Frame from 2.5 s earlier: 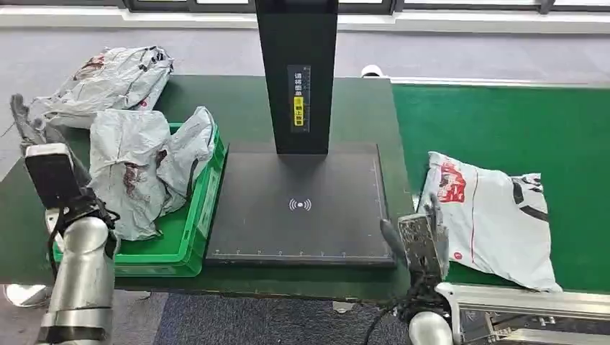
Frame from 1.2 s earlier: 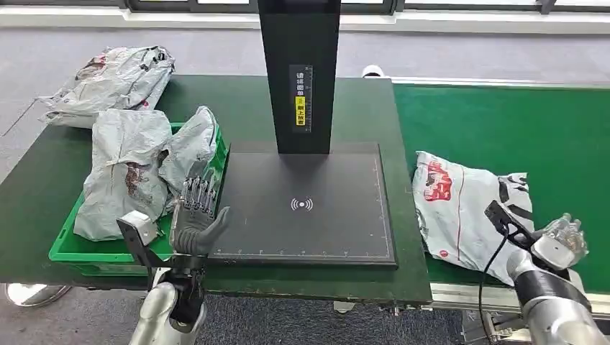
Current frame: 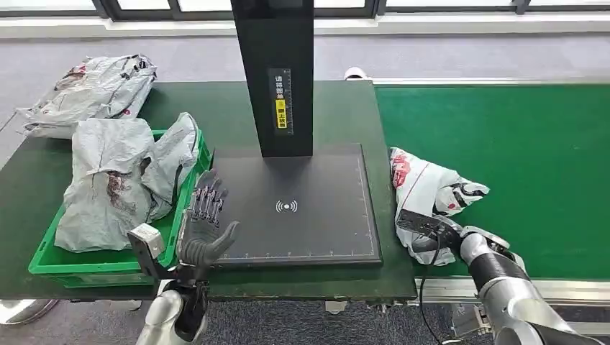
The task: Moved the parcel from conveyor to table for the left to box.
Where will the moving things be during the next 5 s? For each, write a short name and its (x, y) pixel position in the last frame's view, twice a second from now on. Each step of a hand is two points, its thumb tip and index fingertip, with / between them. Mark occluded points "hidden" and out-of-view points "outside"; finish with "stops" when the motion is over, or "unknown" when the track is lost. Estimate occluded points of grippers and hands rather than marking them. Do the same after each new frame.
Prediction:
white plastic parcel with red and black print: (432, 202) (431, 203) (430, 202) (428, 188) (427, 167) (415, 144) (343, 115) (283, 146) (276, 167) (295, 168) (325, 175)
left robot hand: (236, 223)/(224, 189) (235, 224)/(221, 189) (230, 226)/(212, 192) (224, 231)/(204, 198) (218, 237)/(199, 205) (221, 235)/(200, 205) (229, 227)/(212, 193) (239, 222)/(224, 187) (240, 220)/(227, 186) (229, 227)/(209, 190) (215, 231)/(195, 200)
right robot hand: (436, 215)/(460, 210) (433, 213)/(455, 205) (424, 203)/(448, 194) (421, 183)/(444, 174) (424, 159)/(444, 151) (415, 133)/(434, 126) (344, 105)/(360, 94) (279, 130)/(302, 119) (261, 178)/(291, 155) (283, 170)/(314, 154) (359, 156)/(391, 146)

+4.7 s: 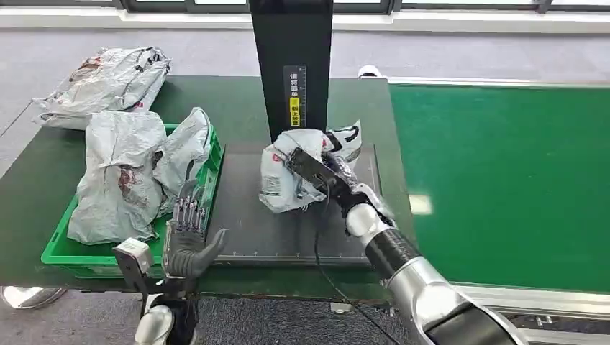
white plastic parcel with red and black print: (308, 169) (336, 179) (338, 180) (340, 182) (342, 184) (343, 190) (340, 200) (306, 174) (231, 119) (125, 82) (96, 88)
left robot hand: (224, 230)/(203, 194) (210, 233)/(190, 204) (241, 209)/(233, 183) (272, 186)/(277, 163) (318, 187)/(338, 163) (334, 217)/(350, 197) (322, 232)/(331, 213) (271, 167)/(274, 144) (191, 85)/(188, 60) (79, 44)/(74, 16) (55, 43)/(51, 18)
right robot hand: (295, 169)/(326, 153) (402, 148)/(434, 141) (408, 168)/(434, 151) (413, 187)/(435, 161) (400, 194)/(426, 162) (391, 204)/(418, 169) (373, 211)/(394, 174) (373, 212)/(396, 174) (385, 220)/(410, 184) (386, 227)/(413, 190) (387, 230)/(413, 193)

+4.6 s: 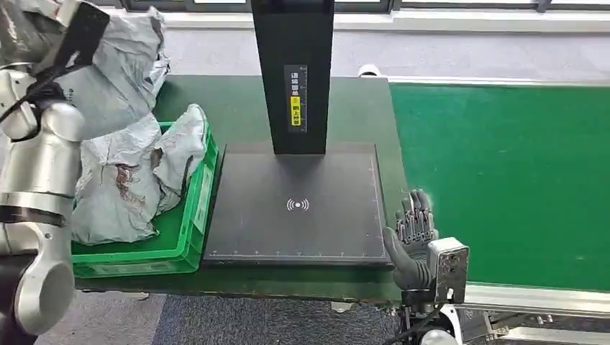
white plastic parcel with red and black print: (103, 76) (94, 91) (104, 109) (124, 128) (136, 141) (109, 160) (105, 164) (123, 156) (128, 151) (122, 148) (115, 145)
left robot hand: (55, 38)/(50, 10) (55, 44)/(52, 20) (63, 53)/(56, 18) (78, 68)/(62, 24) (103, 100)/(71, 91) outside (24, 157)/(7, 118) (55, 122)/(47, 84) (64, 103)/(60, 67) (43, 111)/(37, 77) (23, 119)/(14, 86)
right robot hand: (386, 229)/(413, 192) (387, 231)/(413, 194) (390, 232)/(416, 196) (392, 232)/(420, 197) (396, 229)/(425, 196) (379, 225)/(407, 190) (376, 225)/(404, 191) (385, 230)/(414, 196) (389, 232)/(418, 198) stops

